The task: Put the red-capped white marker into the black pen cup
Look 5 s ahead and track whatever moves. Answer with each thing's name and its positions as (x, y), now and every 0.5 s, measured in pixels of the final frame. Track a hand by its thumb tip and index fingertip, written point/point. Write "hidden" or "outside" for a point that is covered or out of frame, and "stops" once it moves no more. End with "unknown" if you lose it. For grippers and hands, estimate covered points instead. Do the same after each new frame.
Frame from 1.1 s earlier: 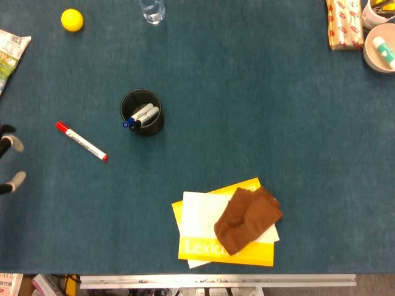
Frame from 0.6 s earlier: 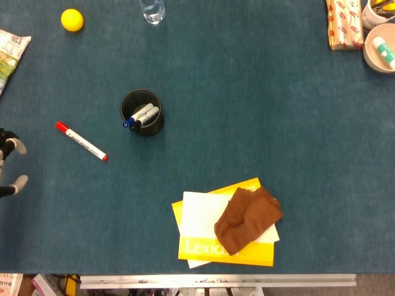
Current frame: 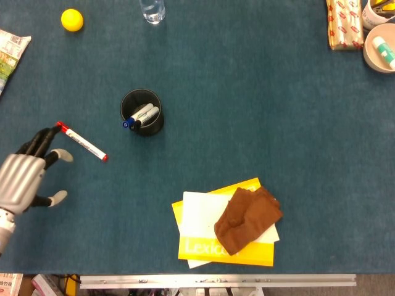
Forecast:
red-capped white marker: (81, 141) (81, 141) (81, 141) (81, 141) (81, 141) (81, 141) (81, 141) (80, 143) (78, 144) (79, 142) (83, 131)
five-fingered robot hand: (65, 192)/(72, 160) (82, 180)/(90, 153) (90, 172)/(100, 150) (97, 166)/(107, 145) (94, 162)/(106, 143) (92, 160)/(102, 144) (91, 160)/(99, 146) (91, 161)/(97, 150) (91, 159)/(96, 152) (93, 156)/(97, 149) (96, 144)/(100, 136)

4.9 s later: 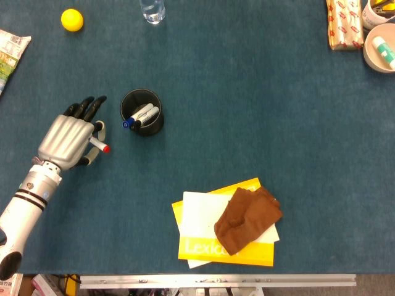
red-capped white marker: (84, 134) (81, 116) (82, 96) (94, 79) (100, 78) (114, 90) (128, 89) (142, 94) (149, 101) (148, 107) (150, 110)
five-fingered robot hand: (97, 148)/(101, 141) (94, 128)/(96, 120) (94, 107)/(96, 100) (106, 91)/(107, 83) (111, 88)/(110, 77) (122, 96)/(120, 85) (134, 94)/(133, 83) (147, 97)/(146, 86) (154, 104)/(153, 92) (150, 108)/(151, 88) (142, 112)/(142, 77)

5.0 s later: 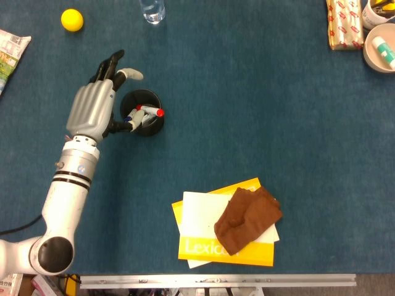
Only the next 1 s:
five-fingered robot hand: (142, 112)/(142, 77) (109, 110)/(125, 78) (65, 155)/(81, 124)

